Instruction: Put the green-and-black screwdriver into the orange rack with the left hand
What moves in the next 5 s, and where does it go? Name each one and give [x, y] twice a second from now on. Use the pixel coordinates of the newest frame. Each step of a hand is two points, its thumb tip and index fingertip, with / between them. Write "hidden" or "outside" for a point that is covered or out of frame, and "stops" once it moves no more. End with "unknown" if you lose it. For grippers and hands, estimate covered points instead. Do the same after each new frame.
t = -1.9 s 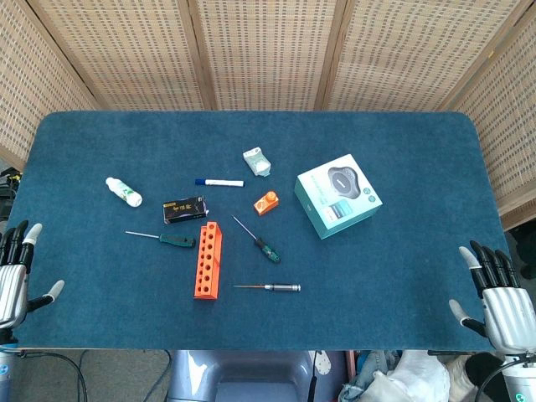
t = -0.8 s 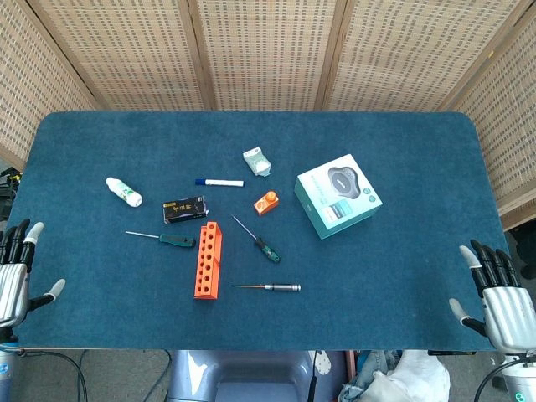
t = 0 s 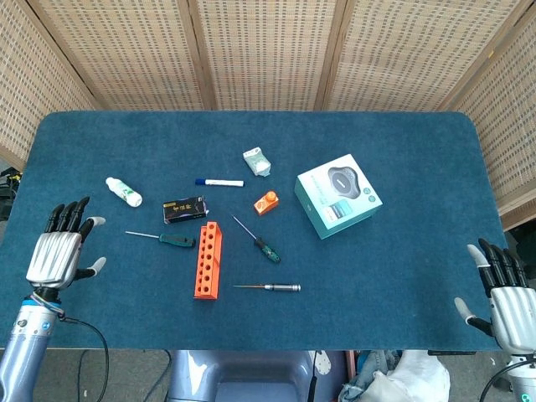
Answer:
green-and-black screwdriver: [165, 239] [165, 239] [165, 239] [165, 239] [165, 239] [165, 239] [165, 240] [170, 234] [161, 224] [161, 218] [179, 221]
left robot hand: [104, 259]/[103, 220] [135, 247]/[139, 214] [159, 248]/[162, 222] [166, 248]/[170, 224] [177, 250]/[181, 229] [179, 250]/[183, 232] [180, 251]/[183, 235] [185, 245]/[185, 229] [169, 233]/[163, 215] [164, 226]/[156, 208] [182, 229]/[173, 210]

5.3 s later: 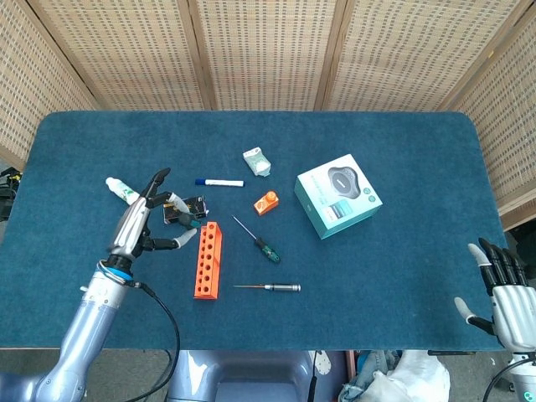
green-and-black screwdriver: [192, 223] [201, 233] [199, 235] [199, 238] [197, 237] [197, 240] [198, 243] stops
left robot hand: [195, 230]/[187, 211] [204, 240]/[197, 222] [202, 242]/[194, 223] [202, 245]/[195, 226] [199, 243]/[192, 225] [198, 246]/[192, 228] [197, 248]/[190, 232] [197, 251]/[191, 235] [198, 250]/[193, 234] [200, 249]/[196, 231] [204, 248]/[201, 227]

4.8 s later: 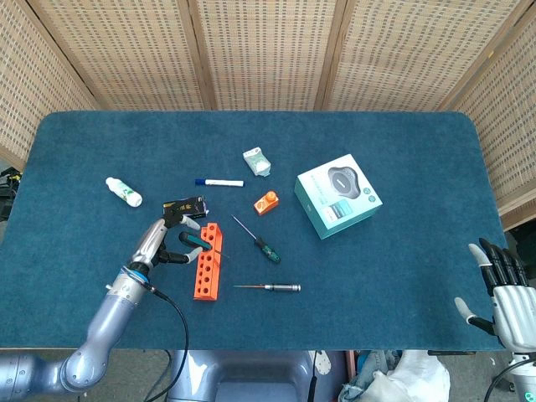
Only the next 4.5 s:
left robot hand: [201, 249]/[198, 228] [208, 246]/[205, 225] [203, 247]/[195, 202] [195, 256]/[186, 205] [206, 269]/[199, 216] [205, 277]/[199, 222] [212, 274]/[206, 220] [220, 274]/[214, 220] [217, 269]/[212, 215] [181, 265]/[175, 208]

